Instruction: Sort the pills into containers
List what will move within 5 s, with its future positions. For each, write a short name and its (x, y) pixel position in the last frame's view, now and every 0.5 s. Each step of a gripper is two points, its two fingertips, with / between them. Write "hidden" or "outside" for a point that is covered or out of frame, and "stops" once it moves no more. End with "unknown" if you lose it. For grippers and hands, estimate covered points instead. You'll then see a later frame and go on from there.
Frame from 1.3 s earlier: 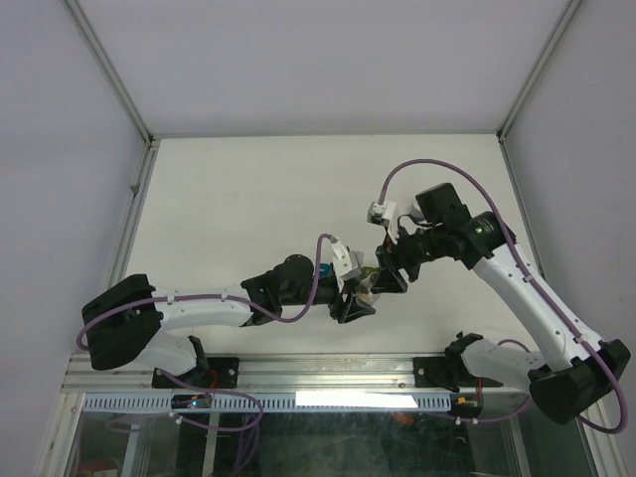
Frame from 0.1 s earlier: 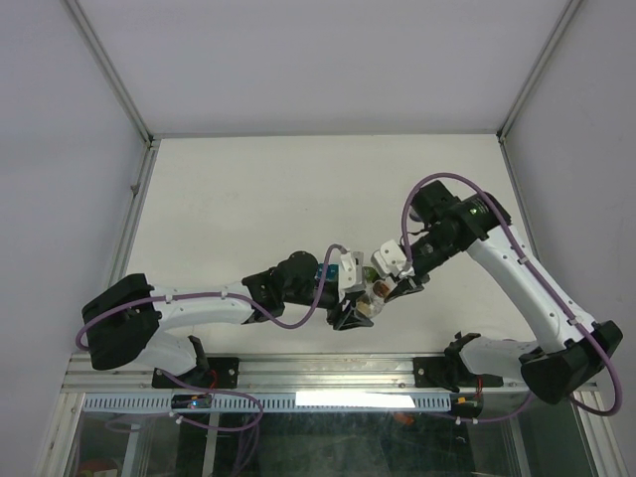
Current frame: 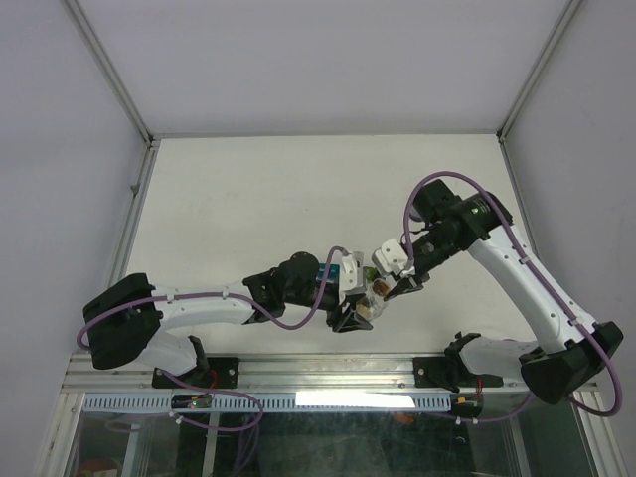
orange bottle cap: (381, 288) hidden hidden hidden hidden hidden hidden hidden (404, 265) stops
robot's left gripper: (372, 307)/(373, 325) (352, 307)/(355, 325) (343, 288)/(347, 307) (339, 282)/(338, 301) (325, 275)/(324, 293) (326, 269)/(327, 286) stops
robot's right gripper: (383, 297)/(374, 283) (393, 263)/(397, 250) (401, 252)/(409, 248) (401, 259)/(410, 255) (399, 264)/(408, 260) (400, 265)/(408, 261) (400, 268)/(409, 264) (396, 270)/(413, 262) stops

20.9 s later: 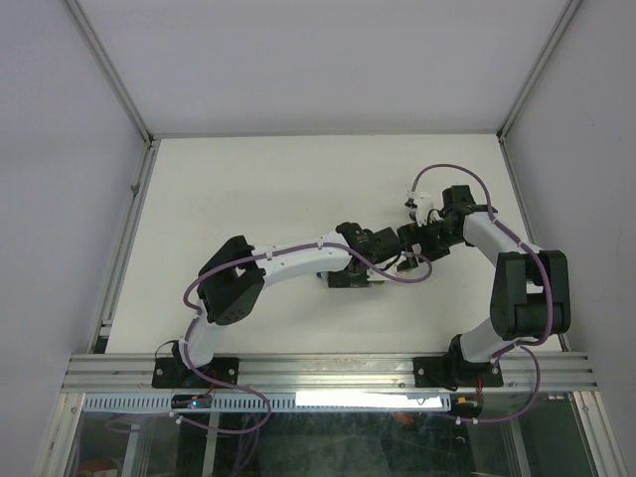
clear pill bottle: (335, 274) (331, 272) (332, 274) hidden hidden hidden hidden (335, 305) stops
robot's left gripper: (328, 262)/(329, 279) (324, 261)/(324, 279) (326, 261)/(326, 278) (327, 259)/(328, 276) (323, 259)/(324, 277) (326, 261)/(328, 279) (348, 289)/(352, 309) (342, 305)/(345, 324) (338, 304)/(343, 322) stops
robot's right gripper: (396, 268)/(418, 259) (397, 267)/(418, 259) (397, 267)/(418, 258) (397, 267)/(418, 258) (397, 266)/(419, 258) (397, 266)/(419, 258) (397, 253)/(413, 230) (403, 268)/(401, 240) (413, 275)/(407, 249) (408, 277)/(401, 255) (406, 277)/(401, 261)

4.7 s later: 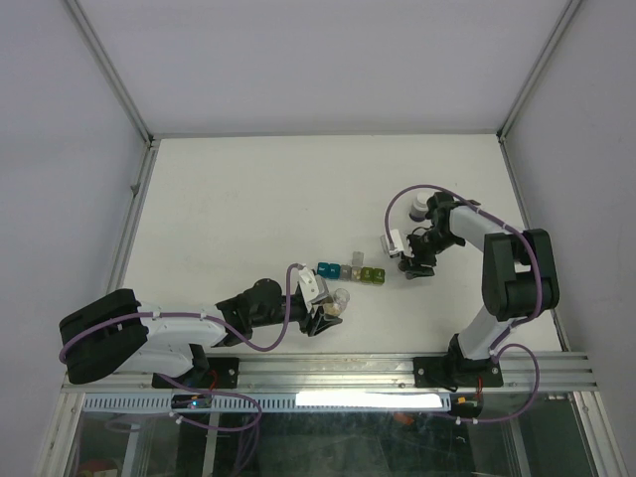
clear pill bottle: (336, 302) (336, 302) (337, 299) (349, 295) (356, 295) (357, 297) (355, 299) (353, 296) (351, 290) (353, 281) (353, 284)
orange bottle cap: (404, 265) (404, 265) (399, 251) (380, 266) (369, 279) (366, 285) (363, 288) (361, 285) (359, 278) hidden (361, 275)
robot's left gripper: (335, 301)/(342, 318) (335, 301)/(341, 318) (341, 299)/(345, 316) (358, 296)/(360, 313) (360, 300)/(362, 317) (360, 300)/(362, 317) (360, 302)/(362, 318) (357, 301)/(359, 317) (354, 290)/(359, 306) (352, 277)/(360, 292) (353, 284)/(360, 300)
robot's right gripper: (407, 277)/(401, 259) (405, 275)/(401, 264) (397, 259)/(396, 246) (375, 276)/(371, 262) (370, 290)/(365, 276) (367, 293)/(362, 280) (365, 297)/(361, 284) (362, 295)/(358, 282) (359, 288)/(358, 275) (353, 275)/(362, 264) (376, 270)/(388, 243)

